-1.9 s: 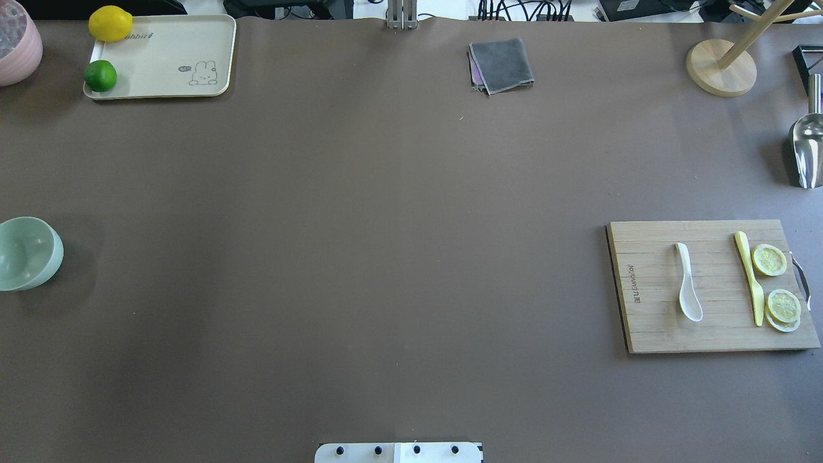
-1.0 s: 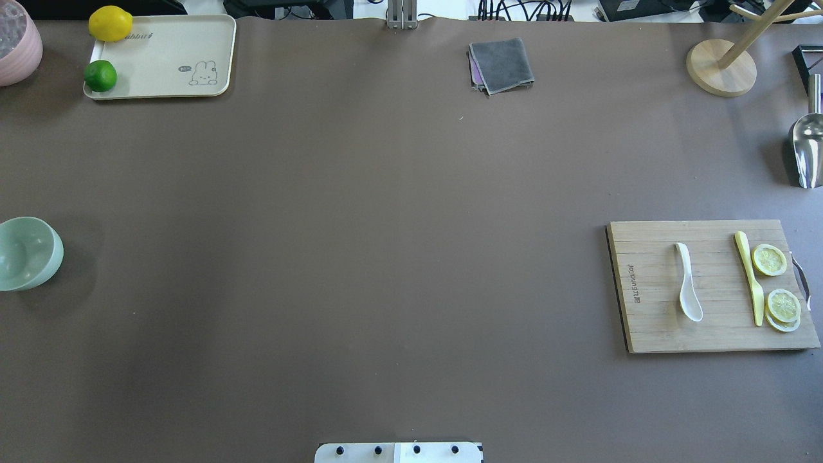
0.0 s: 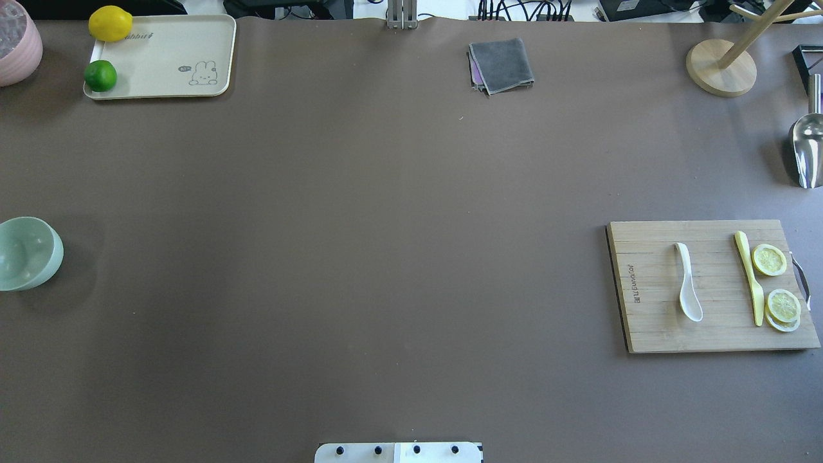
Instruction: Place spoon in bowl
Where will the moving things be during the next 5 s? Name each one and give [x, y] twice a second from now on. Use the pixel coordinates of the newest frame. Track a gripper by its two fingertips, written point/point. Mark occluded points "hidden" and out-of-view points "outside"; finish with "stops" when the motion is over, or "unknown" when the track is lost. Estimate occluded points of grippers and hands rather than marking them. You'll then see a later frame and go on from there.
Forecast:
light green bowl: [23, 253] [23, 253] [23, 253] [23, 253] [23, 254] [23, 258] [90, 209] [164, 189] [359, 202] [407, 233] [413, 238]
left gripper: outside outside outside outside outside outside [75, 201]/[66, 202] [141, 188]/[132, 189] [332, 201]/[324, 203] [382, 229]/[373, 231] [275, 200]/[263, 201]

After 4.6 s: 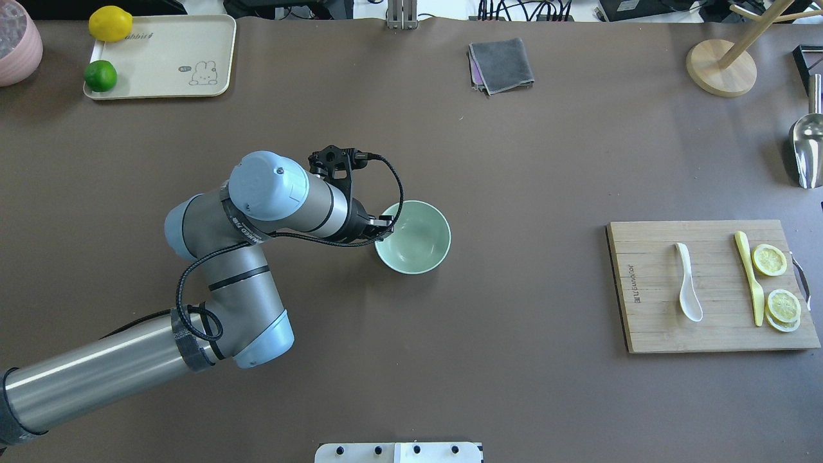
white ceramic spoon: [688, 283] [688, 283] [688, 283] [688, 283] [688, 283] [690, 283] [687, 281] [667, 276] [525, 248] hidden [411, 225]
left gripper: [388, 233]/[379, 235] [256, 195]/[244, 195] [124, 157]/[108, 155] [23, 138]/[6, 134] outside outside outside outside outside outside outside
right gripper: outside outside [733, 229]/[754, 229] [708, 243]/[728, 244] [681, 262]/[704, 263] [675, 275]/[694, 276] [674, 274]/[686, 275] [654, 268]/[666, 269] [517, 240]/[528, 241] [432, 226]/[443, 227] [402, 217]/[423, 221]

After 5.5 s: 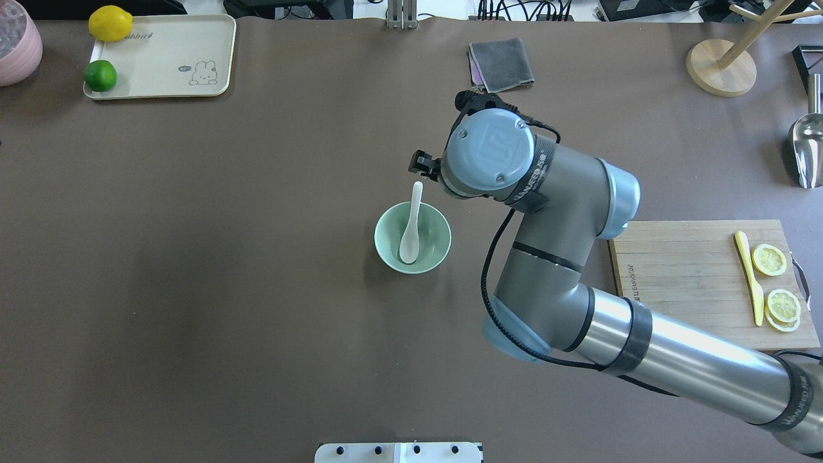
right gripper: [422, 172]/[447, 180] [540, 148]/[565, 149] [727, 144]/[747, 138] outside outside outside outside outside outside outside outside

